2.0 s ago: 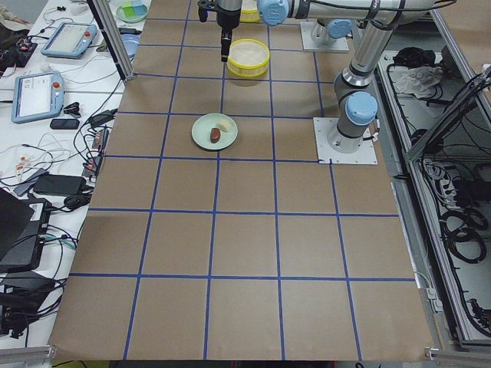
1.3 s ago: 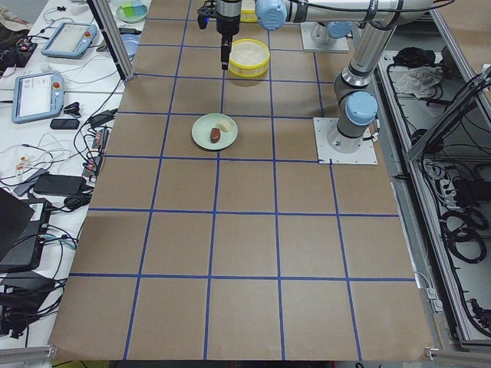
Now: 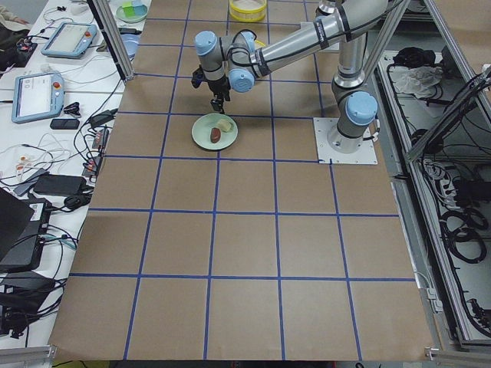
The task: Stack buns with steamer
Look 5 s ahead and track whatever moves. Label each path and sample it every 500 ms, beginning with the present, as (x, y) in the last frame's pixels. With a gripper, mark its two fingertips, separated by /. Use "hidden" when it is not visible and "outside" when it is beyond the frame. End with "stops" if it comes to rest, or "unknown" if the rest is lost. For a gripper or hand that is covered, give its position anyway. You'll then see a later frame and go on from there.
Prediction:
pale yellow bun: (224, 125) (224, 125) (224, 125) (224, 125) (223, 116) (227, 93) (236, 61) (244, 57) (249, 57) (249, 62) (249, 62)
left gripper: (221, 114)/(219, 108) (222, 118)/(220, 113) (222, 123)/(221, 117) (223, 127)/(222, 122) (221, 118)/(220, 113) (226, 95)/(225, 90) (236, 62)/(235, 58) (244, 58)/(244, 54) (248, 58)/(248, 54) (248, 64)/(247, 59) (247, 63)/(247, 58)

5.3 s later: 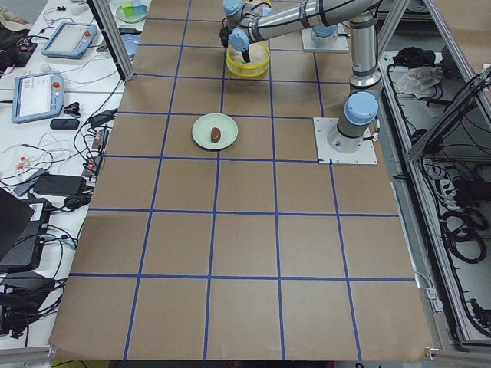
brown bun: (216, 135) (216, 135) (216, 135) (216, 135) (216, 135) (216, 135) (216, 135) (215, 132) (214, 119) (214, 107) (223, 88)
left gripper: (247, 63)/(247, 57) (239, 62)/(238, 55) (228, 82)/(226, 76) (216, 106)/(214, 100) (206, 128)/(203, 122) (209, 134)/(205, 127) (212, 139)/(208, 133) (214, 139)/(210, 133) (214, 126)/(210, 121) (214, 114)/(210, 109) (224, 94)/(221, 89)

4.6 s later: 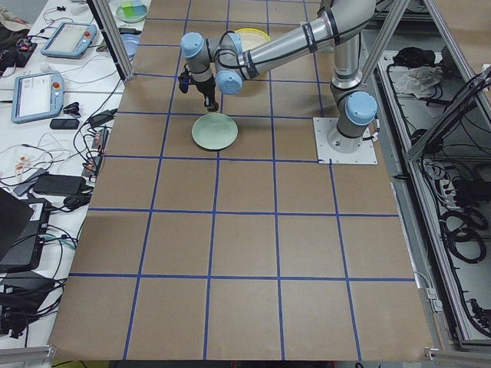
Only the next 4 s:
brown bun: (213, 104) (227, 83) (240, 62) (251, 45) stops
left gripper: (214, 110)/(210, 106) (227, 89)/(224, 84) (240, 67)/(239, 61) (250, 50)/(249, 44) (243, 52)/(243, 45) (236, 53)/(237, 46) (222, 57)/(223, 50) (218, 61)/(219, 54) (225, 63)/(225, 56)

